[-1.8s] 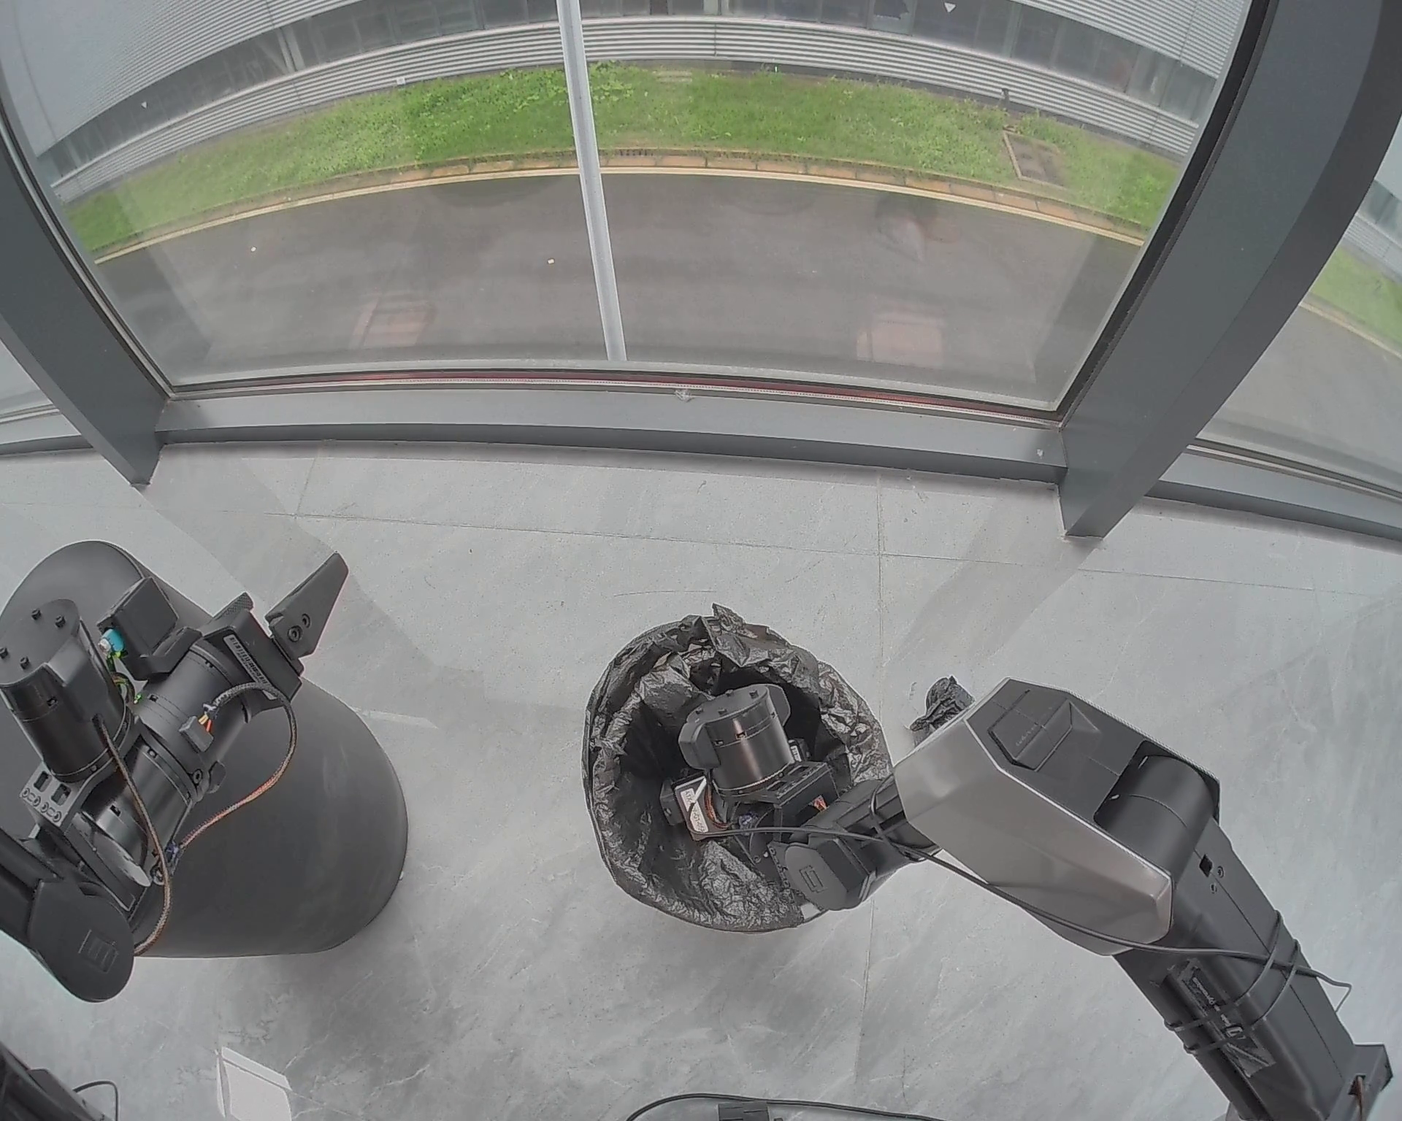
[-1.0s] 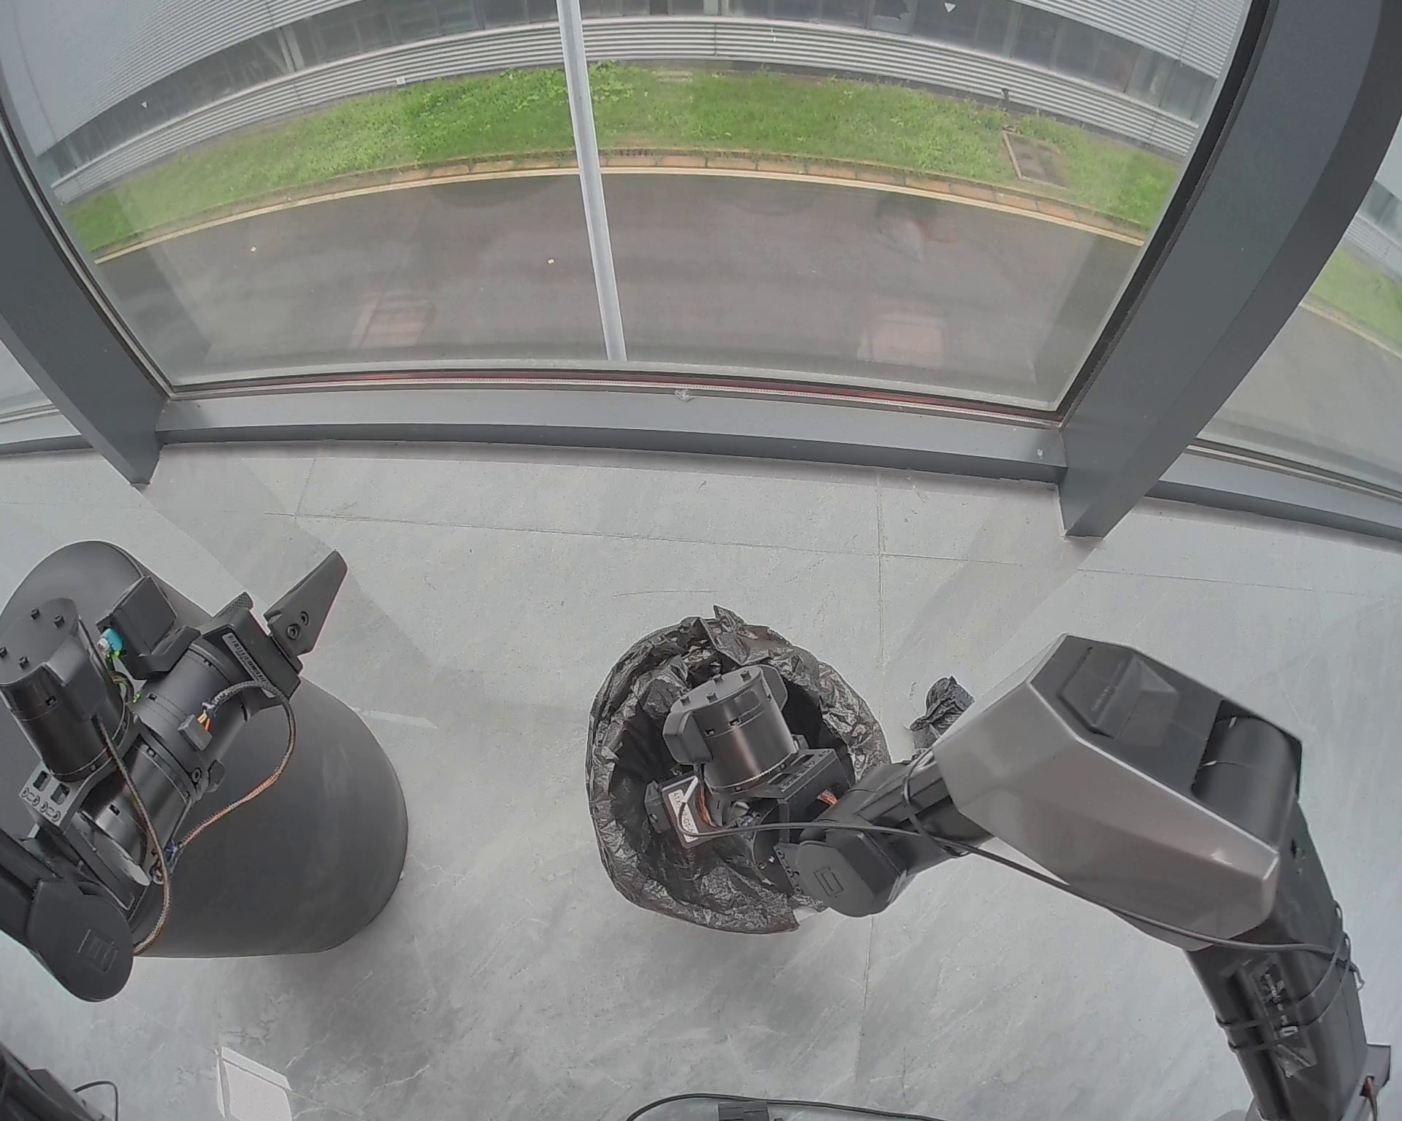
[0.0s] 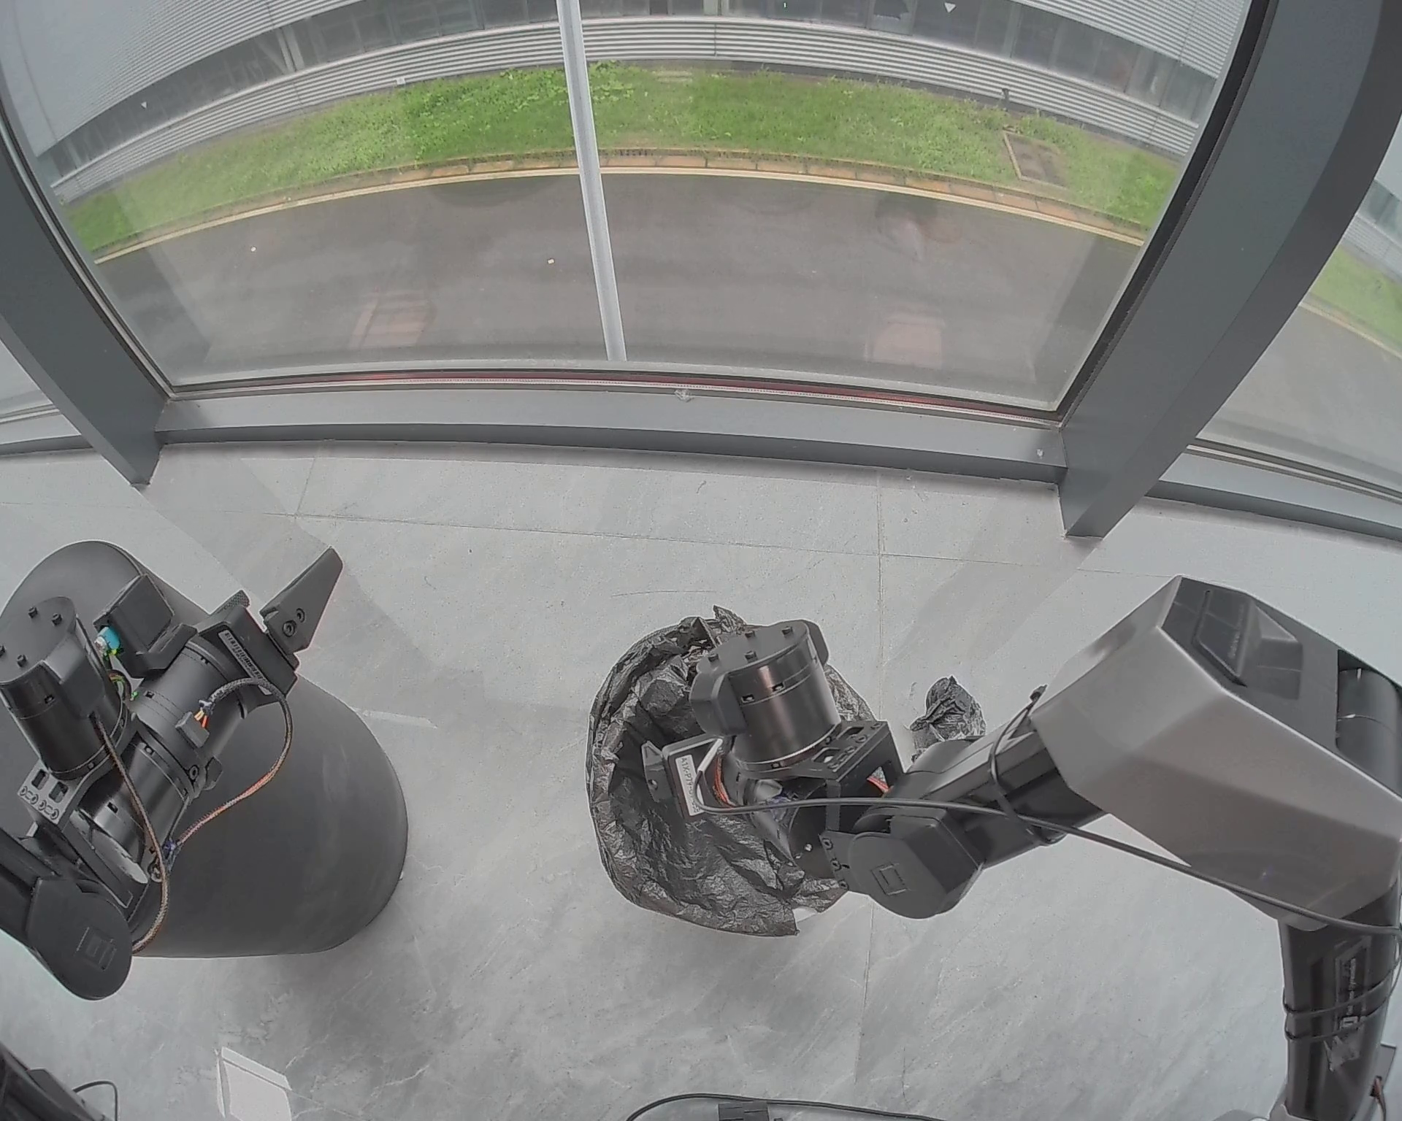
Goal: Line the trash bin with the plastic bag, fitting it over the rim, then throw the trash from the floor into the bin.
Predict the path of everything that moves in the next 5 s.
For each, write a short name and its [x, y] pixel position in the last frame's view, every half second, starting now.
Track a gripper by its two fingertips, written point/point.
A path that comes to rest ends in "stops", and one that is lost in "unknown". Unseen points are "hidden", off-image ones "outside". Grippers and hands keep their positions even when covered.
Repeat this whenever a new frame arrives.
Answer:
robot's right gripper: [654, 748]/[771, 710] [662, 714]/[772, 685] [668, 696]/[782, 678] [675, 698]/[789, 689] [680, 679]/[790, 674] [682, 724]/[787, 716] [686, 746]/[787, 737] [697, 776]/[808, 763] [812, 737]/[939, 729] [939, 688]/[1042, 678] [931, 717]/[1018, 686]

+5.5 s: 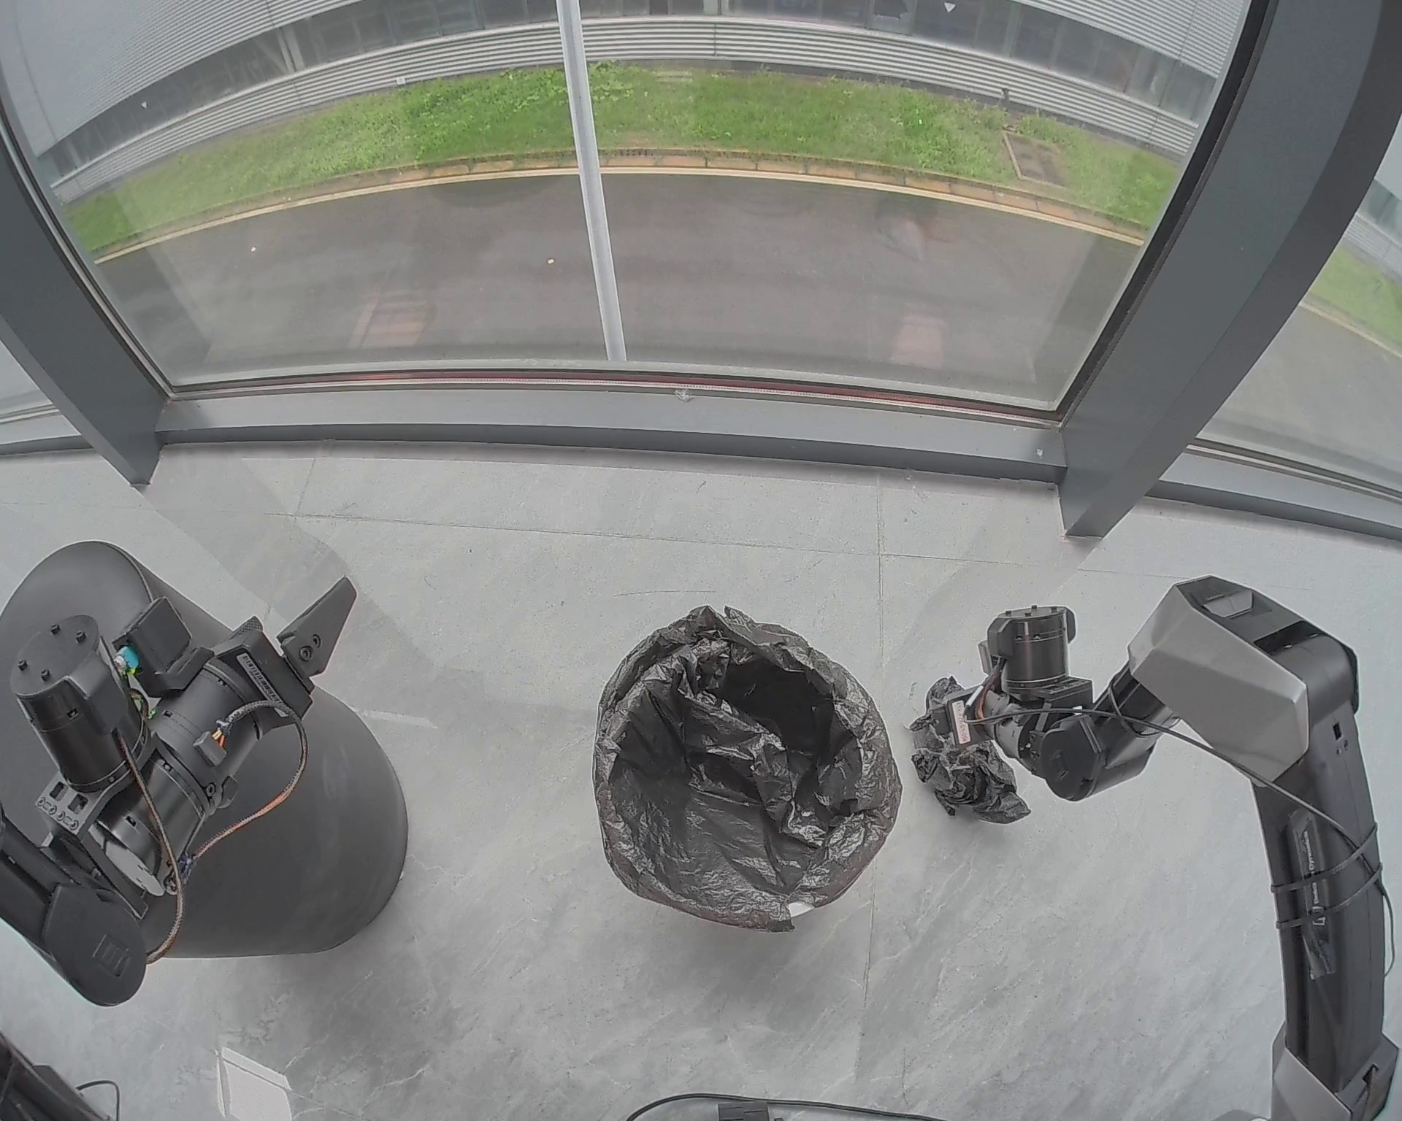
crumpled black and white plastic trash: [966, 751] [966, 751] [971, 744] [994, 693] [962, 595] [826, 594] [700, 624] [705, 666] [710, 708] [714, 743] [714, 746]
robot's left gripper: [265, 628]/[351, 592] [267, 632]/[354, 597] [267, 638]/[354, 604] [220, 648]/[305, 616] [104, 750]/[198, 745] [28, 907]/[113, 924] [56, 959]/[146, 988] [70, 960]/[166, 1005] [71, 962]/[168, 1007] [60, 951]/[154, 995] [61, 951]/[155, 995]
robot's right gripper: [938, 705]/[1020, 679] [911, 709]/[990, 681] [949, 696]/[953, 695] [975, 640]/[979, 639] [960, 511]/[966, 510] [786, 459]/[794, 458] [682, 575]/[689, 573] [684, 654]/[691, 651] [668, 690]/[718, 671] [631, 700]/[747, 663] [621, 714]/[742, 669]

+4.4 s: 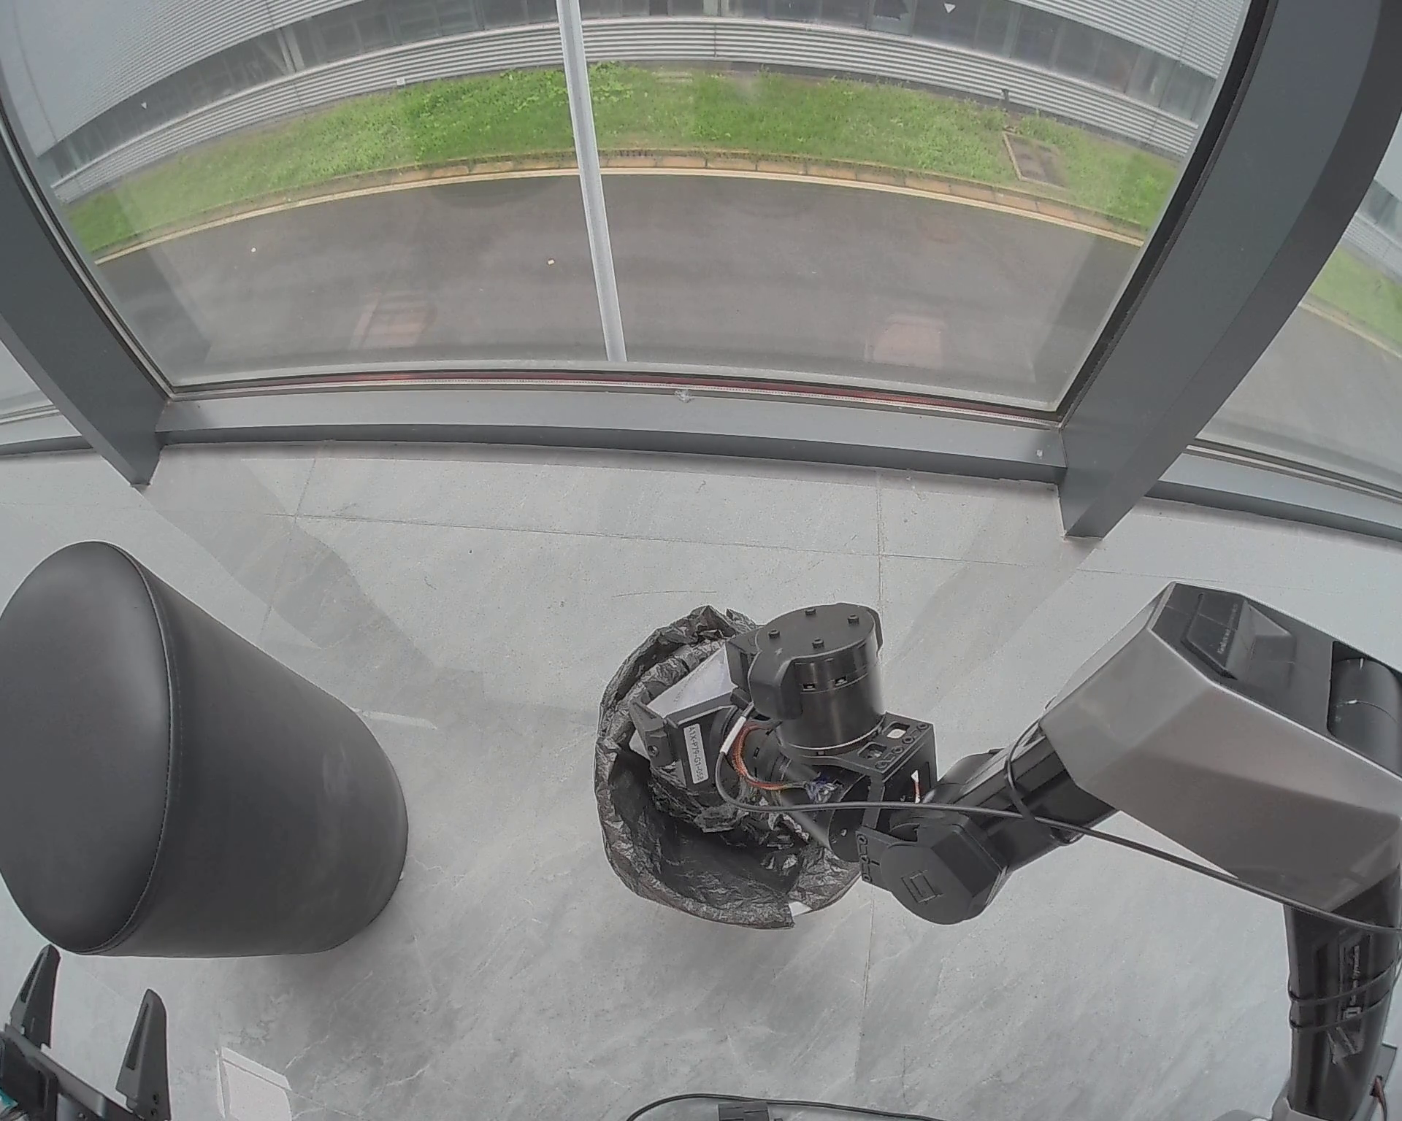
crumpled black and white plastic trash: [714, 742] [714, 745] [714, 747] [711, 752] [710, 762] [724, 776] [733, 783] stops
robot's right gripper: [641, 703]/[756, 664] [627, 712]/[746, 669] [628, 698]/[752, 655] [669, 701]/[695, 692] [675, 719]/[680, 717] [698, 762]/[702, 761] [727, 740]/[730, 739] [726, 756]/[730, 755] [733, 769]/[737, 767] [740, 751]/[744, 750] [832, 678]/[837, 676]

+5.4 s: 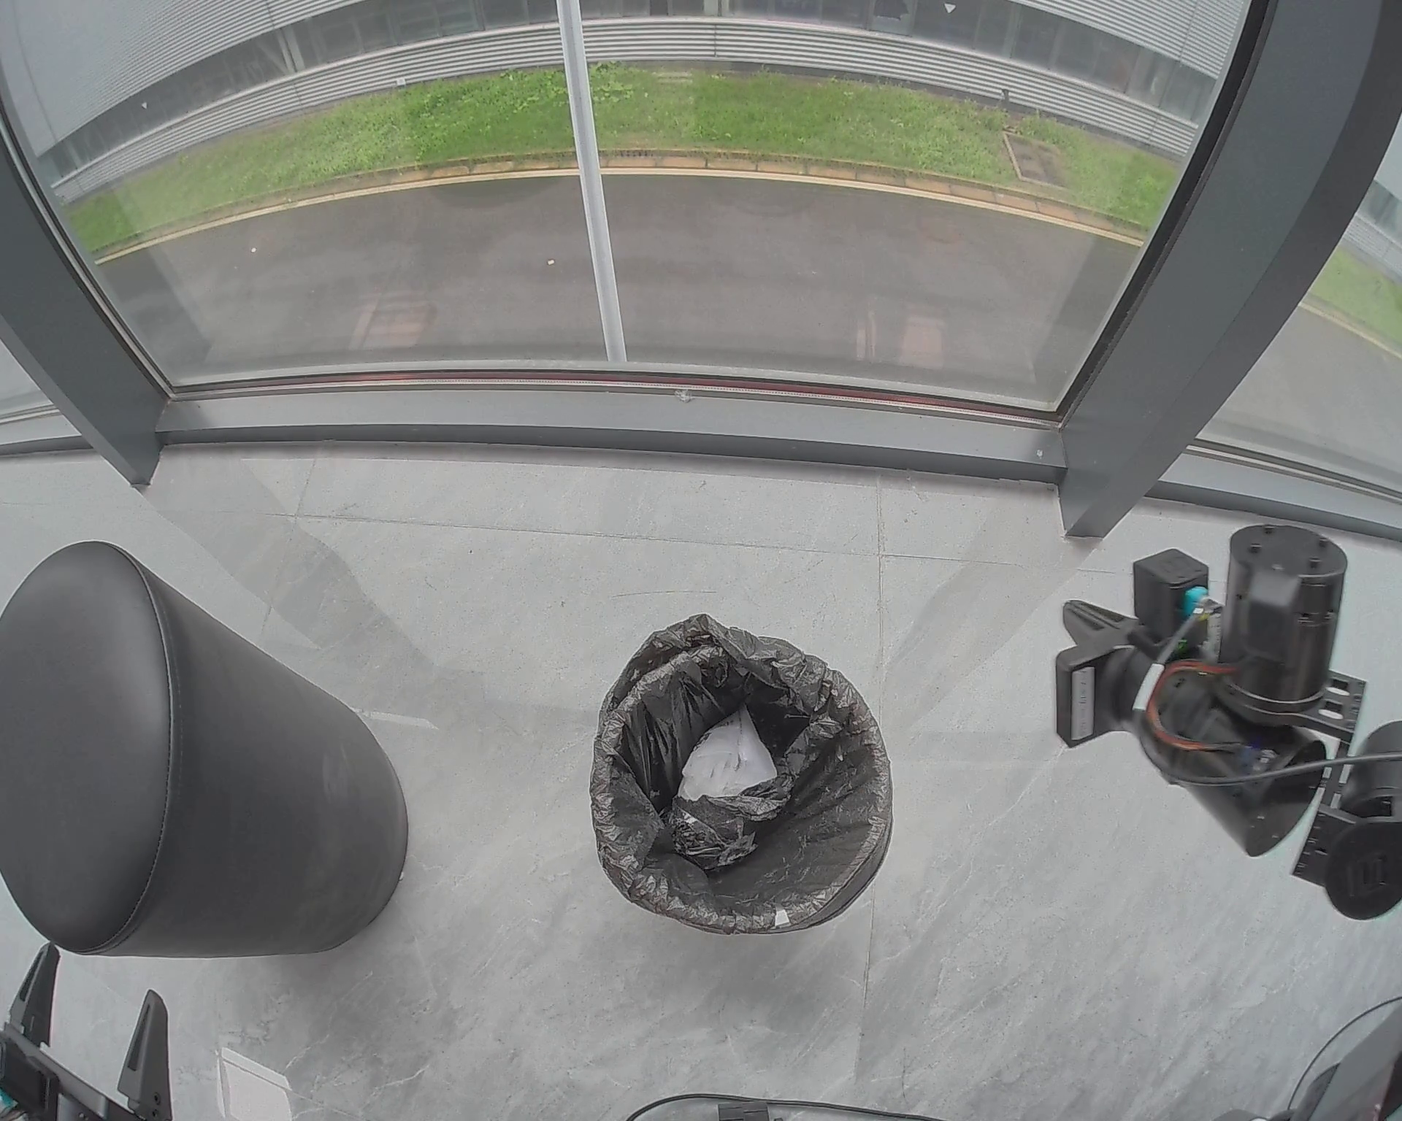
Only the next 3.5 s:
robot's right gripper: [1068, 612]/[1073, 610] [1379, 621]/[1382, 620] outside outside [1396, 886]/[1399, 884] [1370, 906]/[1373, 903] stops

